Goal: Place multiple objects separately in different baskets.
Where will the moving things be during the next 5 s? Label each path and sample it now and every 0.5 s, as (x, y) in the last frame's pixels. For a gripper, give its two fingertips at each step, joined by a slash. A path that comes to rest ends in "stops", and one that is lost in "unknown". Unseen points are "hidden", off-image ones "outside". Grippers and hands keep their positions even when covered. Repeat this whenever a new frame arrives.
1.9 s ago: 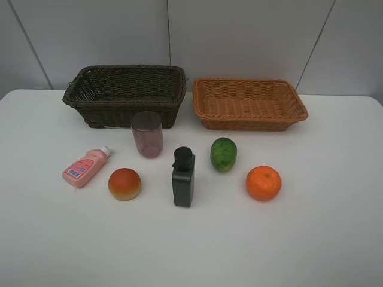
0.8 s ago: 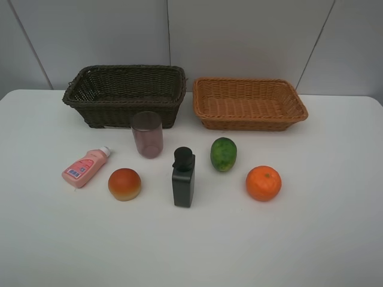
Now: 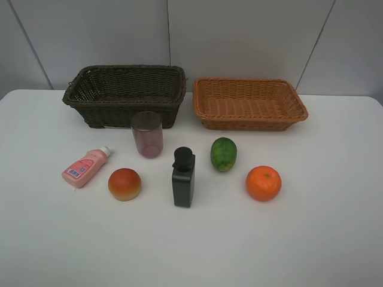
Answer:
black robot gripper: outside outside outside outside (0, 142)/(20, 148) (25, 139)/(46, 144) (50, 141)/(77, 149) (63, 148)/(96, 161) (66, 155)/(97, 170) (68, 163)/(98, 178) (72, 165)/(101, 179)

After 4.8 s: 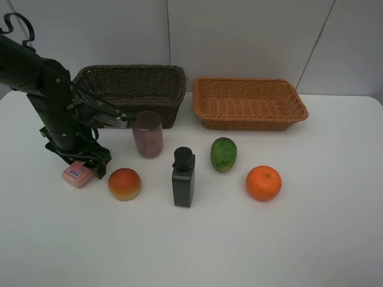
pink bottle with white cap: (86, 167) (86, 167) (86, 167) (83, 162) (77, 142) (71, 122) (69, 96) (80, 76) (86, 76) (89, 84) (96, 90)
black robot gripper: (71, 164)/(101, 179) (72, 165)/(101, 179) (74, 165)/(102, 179) (72, 159)/(95, 169) (66, 141)/(90, 150) (60, 123)/(86, 130) (57, 97)/(85, 102) (69, 78)/(95, 81) (76, 78)/(99, 81) (80, 84)/(102, 87) (86, 87)/(109, 88)

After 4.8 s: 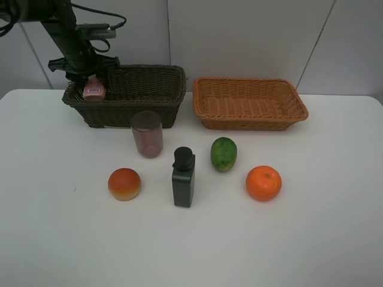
pink bottle with white cap: (94, 88) (98, 94) (102, 100) (105, 101) stops
black robot gripper: (84, 87)/(107, 89) (90, 86)/(112, 87) (96, 85)/(118, 85) (96, 78)/(120, 79) (105, 68)/(130, 73) (125, 71)/(152, 79) (148, 81)/(173, 90) (153, 92)/(179, 102) (145, 103)/(174, 111) (141, 122)/(168, 133) (136, 129)/(162, 142)

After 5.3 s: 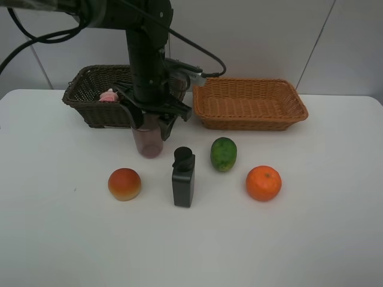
translucent purple cup: (147, 135) (147, 135) (147, 135) (147, 135) (147, 135) (148, 134) (148, 134) (148, 130) (148, 121) (151, 112) (141, 88)
black robot gripper: (138, 128)/(164, 141) (141, 126)/(167, 139) (144, 133)/(169, 146) (146, 136)/(170, 149) (151, 141)/(168, 149) (159, 142)/(162, 145) (158, 142)/(162, 144) (158, 139)/(162, 142) (160, 129)/(163, 131) (164, 121)/(168, 122) (155, 96)/(158, 97)

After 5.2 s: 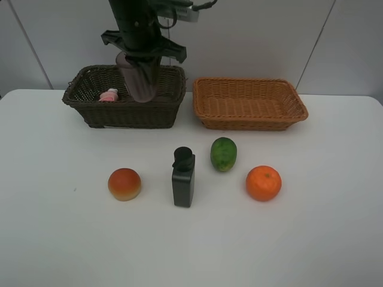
translucent purple cup: (137, 77) (119, 73) (114, 76) (122, 84) (125, 86) (129, 87) stops
black robot gripper: (150, 84)/(154, 85) (132, 79)/(135, 80) (126, 80)/(129, 81) (130, 86)/(134, 86) (126, 85)/(138, 87) (117, 77)/(144, 84) (114, 53)/(144, 62) (129, 44)/(160, 56) (169, 45)/(200, 62) (136, 84)/(165, 103) (102, 131)/(119, 152)

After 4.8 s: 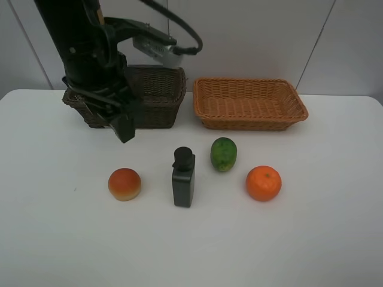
black robot gripper: (107, 121)/(126, 142) (96, 144)/(109, 167) (105, 155)/(115, 178) (111, 163)/(119, 185) (113, 169)/(119, 193) (110, 173)/(126, 193) (97, 171)/(129, 185) (96, 178)/(132, 184) (99, 180)/(135, 186) (102, 182)/(138, 188) (104, 184)/(141, 189)

